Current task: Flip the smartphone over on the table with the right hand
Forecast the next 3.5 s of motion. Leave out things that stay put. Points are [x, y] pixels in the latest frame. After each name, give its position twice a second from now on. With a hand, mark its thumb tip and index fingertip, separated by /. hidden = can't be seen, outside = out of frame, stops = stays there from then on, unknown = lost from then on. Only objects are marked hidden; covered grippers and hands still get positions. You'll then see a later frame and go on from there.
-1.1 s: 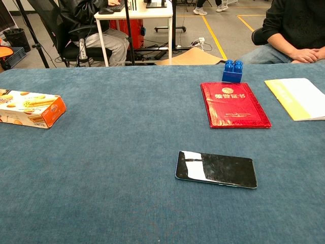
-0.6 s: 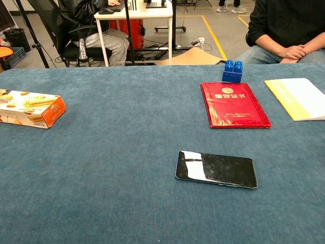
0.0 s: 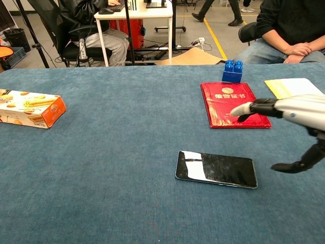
light blue smartphone: [216, 169] [216, 169] [216, 169] [215, 167] [213, 165] [214, 164] [219, 160] [219, 165]
right robot hand: [272, 167]/[231, 114] [240, 183]/[200, 139] [228, 189]/[189, 150] [220, 186]/[184, 150] [215, 179]/[183, 149] [214, 167]/[186, 149] [225, 141]/[200, 126] [241, 123]/[215, 108]

